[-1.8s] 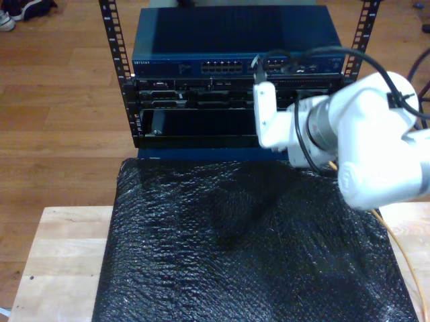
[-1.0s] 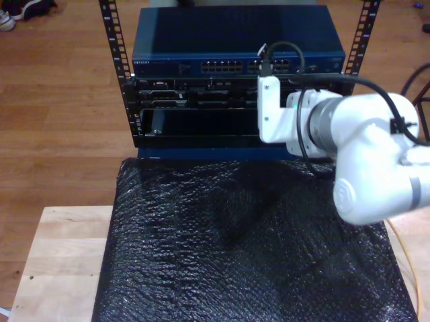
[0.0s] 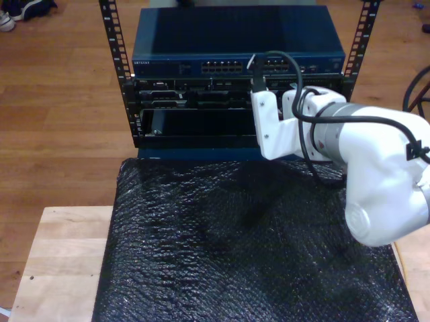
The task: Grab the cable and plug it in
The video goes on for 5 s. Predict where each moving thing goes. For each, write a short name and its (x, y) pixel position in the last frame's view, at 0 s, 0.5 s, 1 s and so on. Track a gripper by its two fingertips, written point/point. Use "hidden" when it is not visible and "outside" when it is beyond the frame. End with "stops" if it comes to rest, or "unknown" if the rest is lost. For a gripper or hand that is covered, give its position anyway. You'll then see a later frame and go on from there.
yellow ethernet cable: (356, 191) (353, 187) (350, 182) (348, 179) (349, 179) (349, 179) (354, 177) (361, 175) (359, 179) (357, 180) (355, 180)
robot's right gripper: (284, 116)/(283, 111) (280, 98)/(279, 93) (269, 85)/(269, 80) (271, 85)/(271, 80) (274, 84)/(275, 79) (283, 78)/(284, 73) (293, 78)/(294, 74) (313, 75)/(314, 71) (307, 80)/(308, 76) (304, 79)/(305, 75) (301, 79)/(302, 75)

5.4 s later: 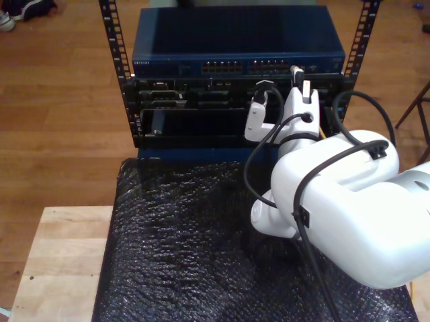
yellow ethernet cable: (355, 180) (352, 176) (352, 175) (351, 175) (351, 174) stops
robot's right gripper: (300, 79)/(301, 76) (295, 76)/(296, 73) (295, 76)/(296, 72) (294, 75)/(295, 72) (293, 75)/(294, 71) (293, 75)/(294, 71) (292, 74)/(293, 70) (287, 71)/(288, 68) (285, 80)/(288, 68) (288, 88)/(292, 70) (305, 94)/(310, 72)

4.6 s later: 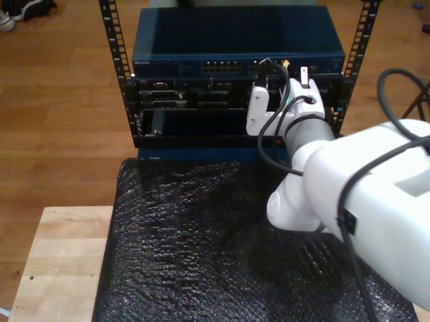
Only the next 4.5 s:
robot's right gripper: (289, 91)/(293, 72) (318, 93)/(324, 69) (385, 109)/(387, 73) outside outside outside outside outside outside outside

